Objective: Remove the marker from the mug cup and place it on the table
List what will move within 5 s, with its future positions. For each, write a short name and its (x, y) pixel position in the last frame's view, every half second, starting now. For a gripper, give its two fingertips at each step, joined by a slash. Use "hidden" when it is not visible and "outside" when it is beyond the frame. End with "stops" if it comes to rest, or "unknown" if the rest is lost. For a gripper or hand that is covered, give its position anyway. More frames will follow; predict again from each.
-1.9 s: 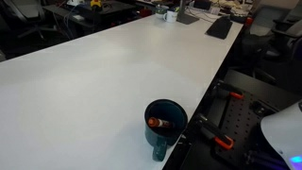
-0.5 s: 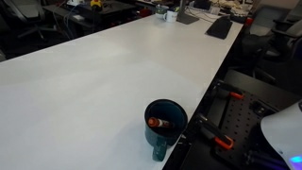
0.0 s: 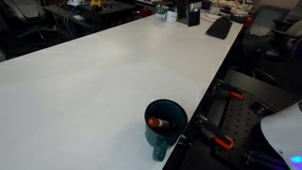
gripper: (181, 18)/(192, 25) (183, 66)/(207, 79) (181, 69)/(205, 81) (174, 71)/(196, 84) (159, 84)/(182, 100) (154, 98)/(181, 118) (159, 107)/(184, 125) (164, 115)/(174, 123) (155, 108)/(174, 123) (151, 105)/(172, 122) (148, 104)/(170, 123)

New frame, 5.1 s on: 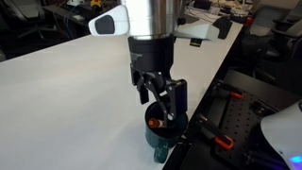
gripper: (145, 103)/(168, 123) (144, 99)/(167, 120) (155, 98)/(182, 118) (159, 100)/(187, 120) (161, 101)/(190, 121) (162, 105)/(185, 122) (162, 111)/(176, 121) (162, 113)/(181, 128) (165, 116)/(178, 127) (162, 111)/(180, 127) (160, 109)/(182, 128)

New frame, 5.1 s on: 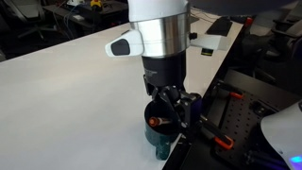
gripper: (160, 110)/(182, 128) (161, 111)/(183, 129) (165, 114)/(181, 127) (167, 113)/(184, 127) (165, 112)/(182, 125) (161, 110)/(172, 119) (154, 107)/(165, 117) (161, 112)/(171, 121) (163, 114)/(172, 122) (169, 117)/(173, 119) (176, 120)/(176, 120)

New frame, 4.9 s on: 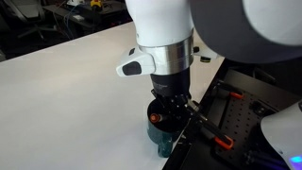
orange Expo marker: (160, 118) (161, 119) (163, 120) (167, 122) (166, 124) (164, 123) (160, 119) (157, 119) stops
gripper: (176, 120)/(176, 120) (177, 120)/(177, 120) (165, 112)/(179, 122) (157, 108)/(177, 123) (163, 115)/(169, 120) (166, 117)/(167, 118) (161, 115)/(168, 121) (157, 112)/(157, 112) (151, 102)/(151, 102) (165, 100)/(166, 100) (161, 96)/(173, 104)

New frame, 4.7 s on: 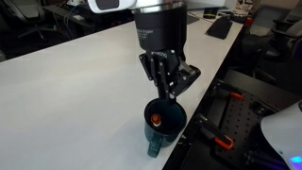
orange Expo marker: (156, 121) (156, 121) (156, 121) (156, 121) (156, 121) (158, 122) (162, 124) (160, 122) (158, 118) (155, 109) (149, 82)
gripper: (163, 98)/(170, 103) (158, 91)/(177, 104) (160, 84)/(184, 100) (162, 92)/(188, 108) (153, 106)/(183, 124) (150, 119)/(176, 134) (156, 125)/(164, 130) (155, 123)/(162, 127) (149, 115)/(155, 119) (141, 108)/(146, 112) (129, 83)/(133, 87)

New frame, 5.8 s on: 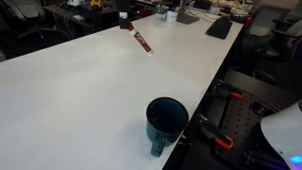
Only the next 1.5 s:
orange Expo marker: (139, 38) (151, 65) (162, 85) (162, 88)
gripper: (124, 26)/(124, 28) (139, 59)/(138, 61) (148, 81)/(148, 84) (144, 78)/(144, 88)

